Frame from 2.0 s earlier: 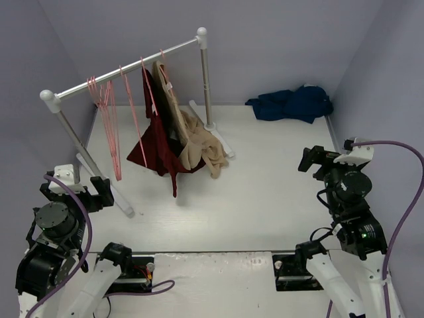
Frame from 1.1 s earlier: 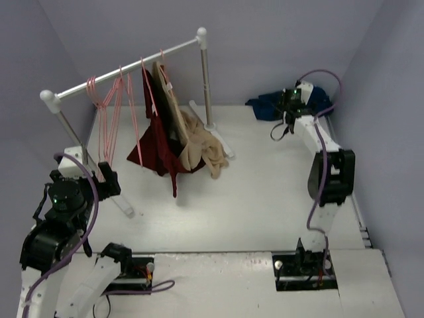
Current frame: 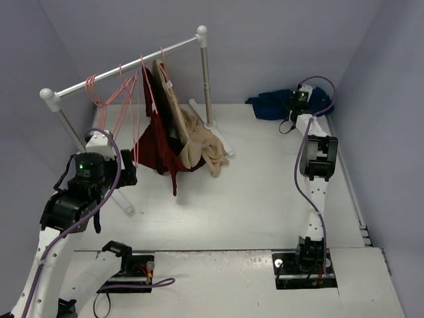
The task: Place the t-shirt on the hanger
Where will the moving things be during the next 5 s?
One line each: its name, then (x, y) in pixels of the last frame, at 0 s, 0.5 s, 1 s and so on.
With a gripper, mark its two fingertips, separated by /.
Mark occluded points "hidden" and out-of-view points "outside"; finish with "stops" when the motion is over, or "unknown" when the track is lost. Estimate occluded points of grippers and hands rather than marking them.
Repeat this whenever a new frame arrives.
blue t-shirt: (293, 103) (255, 138) (231, 156) (228, 158) (228, 158) (228, 158) (239, 156) (246, 162) (247, 163) (246, 163) (246, 158)
left gripper: (125, 150)/(88, 152) (125, 149)/(88, 152) (151, 147)/(121, 148) (180, 155)/(155, 156) (195, 164)/(174, 163) (194, 168)/(173, 166) (195, 157)/(172, 156) (218, 162)/(199, 157) (241, 200)/(229, 187) (249, 197)/(242, 189) (229, 143)/(225, 140)
right gripper: (295, 103)/(299, 104) (229, 169)/(233, 171) (228, 174)/(245, 179) (236, 176)/(257, 178) (238, 174)/(260, 174) (241, 170)/(251, 171) (251, 130)/(254, 132) (251, 161)/(258, 162) (260, 161)/(271, 163) (265, 157)/(272, 158) (271, 149)/(274, 150)

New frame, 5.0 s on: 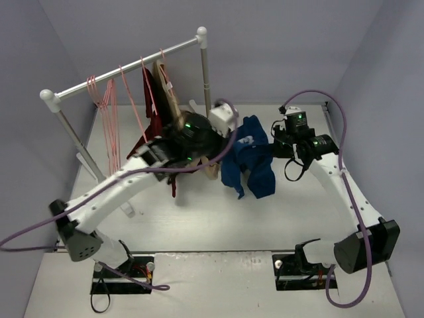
blue t-shirt: (246, 158) (225, 179) (223, 180) (223, 180) (223, 180) (223, 180) (225, 176) (238, 141) (234, 143) (228, 181) (227, 191)
left gripper: (228, 139)/(224, 136) (217, 171)/(212, 172) (221, 178)/(211, 176) (233, 186)/(219, 181) (234, 185)/(220, 182) (230, 183)/(223, 182) (224, 174)/(221, 173) (211, 122)/(209, 121) (198, 127)/(195, 126) (205, 175)/(202, 174) (210, 190)/(207, 189)
right gripper: (271, 148)/(274, 150) (264, 162)/(267, 163) (259, 164)/(263, 165) (258, 162)/(262, 164) (258, 162)/(262, 164) (259, 162)/(262, 163) (261, 156)/(264, 158) (275, 117)/(277, 119) (271, 119)/(273, 122) (260, 169)/(263, 171) (258, 185)/(261, 187)

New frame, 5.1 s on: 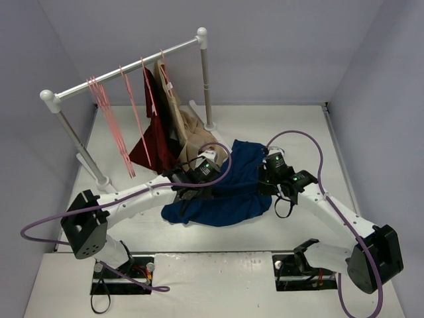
blue t-shirt: (227, 191) (227, 190) (229, 188) (229, 188) (232, 177) (237, 161) (231, 182) (230, 186) stops
left gripper: (211, 191)/(208, 190) (209, 189)/(206, 188) (206, 186)/(203, 185) (201, 179)/(198, 179) (202, 164)/(198, 163) (204, 147)/(201, 145) (198, 181)/(194, 180) (200, 162)/(188, 162) (179, 120)/(153, 121) (154, 112)/(128, 112) (151, 119)/(135, 119)
right gripper: (258, 186)/(262, 187) (251, 184)/(267, 186) (242, 183)/(260, 185) (246, 182)/(256, 184) (254, 161)/(257, 162) (253, 133)/(256, 135) (246, 179)/(249, 180) (241, 185)/(245, 187) stops

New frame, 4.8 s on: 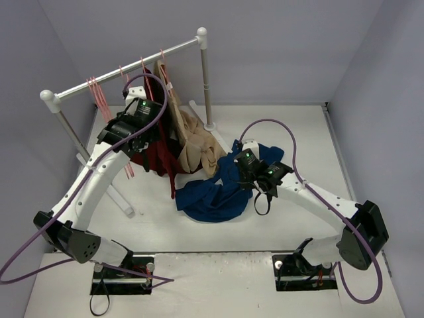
pink hanger: (135, 111) (136, 111) (127, 110) (119, 121) (117, 145) (120, 159) (166, 175) (189, 179) (196, 179) (204, 177) (212, 172)
left gripper: (155, 117)/(132, 117) (144, 121)/(140, 121) (132, 124)/(129, 124) (118, 147)/(115, 146) (111, 176)/(108, 175) (108, 194)/(105, 191) (146, 200)/(143, 196) (166, 200)/(164, 196) (174, 197)/(172, 193) (180, 194)/(178, 190) (188, 189)/(186, 185)
right gripper: (242, 185)/(245, 186) (242, 186)/(246, 187) (243, 187)/(246, 188) (243, 187)/(246, 188) (243, 185)/(246, 186) (243, 181)/(247, 182) (245, 178)/(248, 179) (250, 171)/(253, 172) (251, 168)/(254, 169) (250, 164)/(253, 165) (250, 157)/(253, 159)

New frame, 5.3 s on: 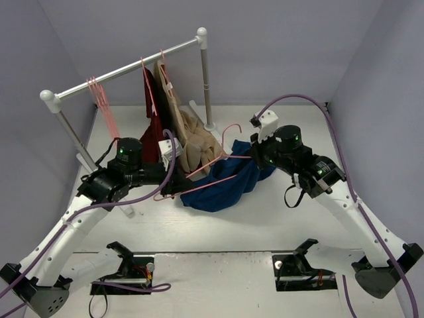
blue t-shirt: (230, 178) (244, 170) (249, 166) (254, 163) (254, 166) (255, 170) (261, 175) (267, 175) stops
pink hanger: (217, 168) (242, 148) (250, 143) (254, 141) (256, 145) (261, 149) (270, 153) (279, 151) stops
left gripper: (193, 185)/(191, 181) (215, 170)/(212, 166) (227, 167)/(224, 163) (233, 165)/(231, 161) (234, 168)/(231, 164) (233, 167)/(230, 163) (226, 154)/(218, 145) (225, 142)/(210, 124) (235, 157)/(226, 135) (246, 164)/(239, 147) (251, 160)/(246, 154)
right gripper: (251, 151)/(254, 153) (247, 133)/(250, 135) (254, 135)/(261, 144) (260, 141)/(272, 159) (261, 141)/(274, 162) (255, 145)/(269, 160) (260, 146)/(266, 154) (267, 146)/(269, 149) stops

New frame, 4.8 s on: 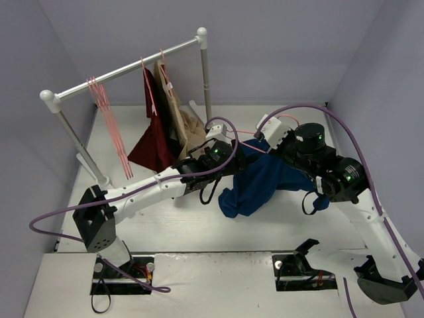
blue t-shirt: (270, 175) (269, 175) (269, 176) (265, 174) (260, 169) (256, 164) (257, 151) (257, 170) (257, 177) stops
pink hanger: (280, 150) (279, 150) (278, 153) (274, 159) (270, 158) (269, 152) (268, 137) (265, 157) (265, 163) stops
left gripper: (251, 160)/(244, 153) (250, 160)/(247, 157) (247, 161)/(244, 158) (223, 136)/(220, 134) (213, 129)/(210, 126) (219, 120)/(216, 117) (218, 108)/(215, 105) (232, 133)/(229, 132) (242, 142)/(238, 141) (248, 143)/(241, 143) (253, 142)/(238, 144)
right gripper: (268, 144)/(270, 147) (268, 144)/(270, 148) (268, 146)/(271, 149) (273, 152)/(276, 155) (270, 150)/(273, 154) (266, 145)/(268, 148) (269, 130)/(271, 134) (263, 150)/(266, 153) (263, 157)/(265, 161) stops

